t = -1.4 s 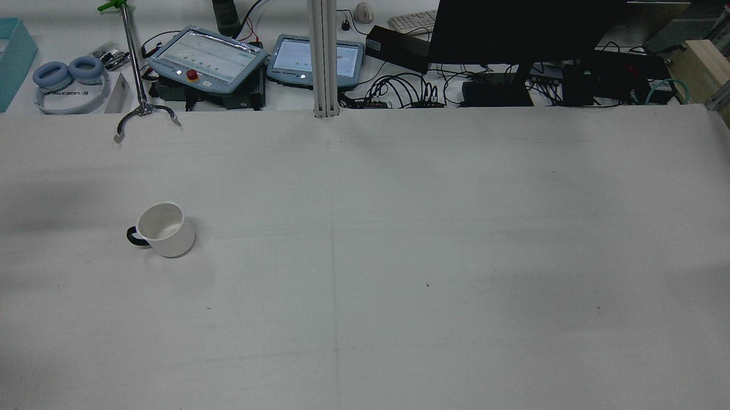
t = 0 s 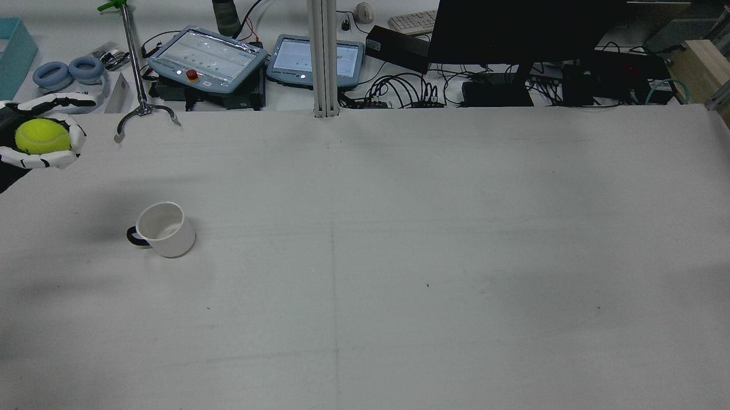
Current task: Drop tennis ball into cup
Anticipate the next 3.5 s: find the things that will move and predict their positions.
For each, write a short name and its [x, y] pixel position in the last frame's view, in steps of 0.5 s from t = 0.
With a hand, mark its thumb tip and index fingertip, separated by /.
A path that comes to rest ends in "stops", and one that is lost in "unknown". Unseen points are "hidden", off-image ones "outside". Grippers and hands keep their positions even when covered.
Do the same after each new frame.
yellow tennis ball: [42, 138] [79, 149] [117, 161] [154, 172] [163, 211] [164, 228] stops
black and white robot hand: [74, 157]/[95, 101] [109, 169]/[129, 115] [144, 180]/[164, 129] [179, 191]/[198, 142] [161, 199]/[181, 144] [149, 188]/[170, 132] [47, 113]/[75, 68] outside

